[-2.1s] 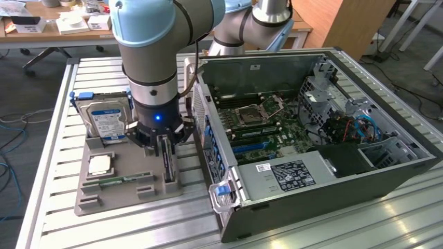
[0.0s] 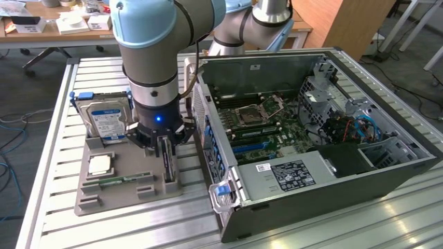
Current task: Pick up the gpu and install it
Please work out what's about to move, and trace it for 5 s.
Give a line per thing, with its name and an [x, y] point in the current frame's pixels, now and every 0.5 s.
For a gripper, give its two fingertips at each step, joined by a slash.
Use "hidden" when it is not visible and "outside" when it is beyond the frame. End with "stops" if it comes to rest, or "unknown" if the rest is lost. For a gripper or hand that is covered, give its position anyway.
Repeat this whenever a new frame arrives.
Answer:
graphics card with black fan: [166, 155] [166, 155] [166, 155] [165, 155] [165, 155] [165, 155] [165, 155] [165, 154] [165, 154] [164, 144] [163, 135]
gripper: [173, 153]/[158, 155] [173, 153]/[158, 155] [173, 153]/[158, 155] [170, 154]/[162, 155] [170, 154]/[162, 155] [170, 154]/[162, 155] [169, 154]/[162, 155] [169, 154]/[162, 155] [169, 153]/[162, 154] [169, 150]/[161, 151] [169, 145]/[161, 146]

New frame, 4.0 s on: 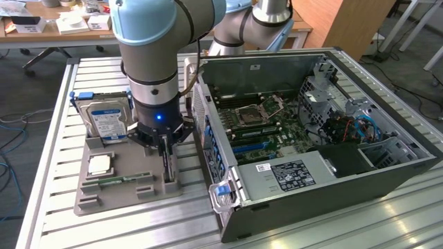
graphics card with black fan: [165, 154] [164, 144] [163, 135] [162, 125] [161, 115] [160, 104] [159, 94] [158, 86] [162, 84] [167, 84] [172, 83]
gripper: [169, 153]/[162, 154] [169, 150]/[161, 151] [169, 145]/[161, 146] [167, 126]/[158, 127] [165, 111]/[156, 112] [164, 102]/[155, 103] [164, 92]/[153, 93] [163, 85]/[153, 86] [163, 85]/[153, 86] [165, 85]/[155, 85] [173, 84]/[163, 85]

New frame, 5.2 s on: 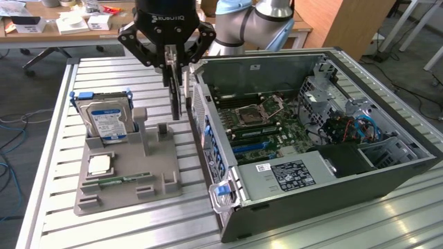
graphics card with black fan: [174, 83] [187, 82] [201, 80] [215, 79] [226, 78] [237, 77] [248, 77] [259, 76] [270, 75] [280, 74] [290, 72]
gripper: [178, 83]/[168, 84] [190, 82]/[180, 83] [202, 81]/[193, 82] [215, 80]/[206, 81] [227, 79]/[218, 79] [239, 78]/[230, 78] [251, 76]/[242, 77] [262, 75]/[253, 76] [272, 74]/[264, 75] [283, 73]/[275, 74] [293, 73]/[286, 73]

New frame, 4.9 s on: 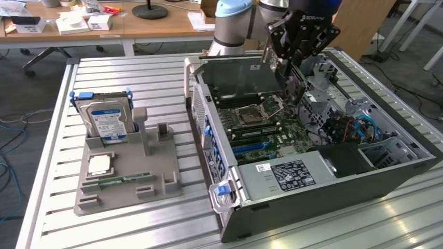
graphics card with black fan: [289, 73] [297, 72] [306, 71] [315, 70] [319, 69] [322, 69] stops
gripper: [291, 73]/[283, 73] [301, 72]/[294, 72] [311, 71]/[303, 71] [320, 70]/[313, 71] [324, 70]/[317, 70] [328, 69]/[321, 70] [331, 69]/[325, 70] stops

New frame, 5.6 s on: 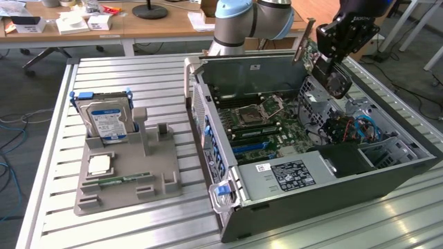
graphics card with black fan: [325, 68] [323, 68] [322, 68] [321, 68] [320, 68] [319, 69] [318, 69] [317, 70] [315, 70] stops

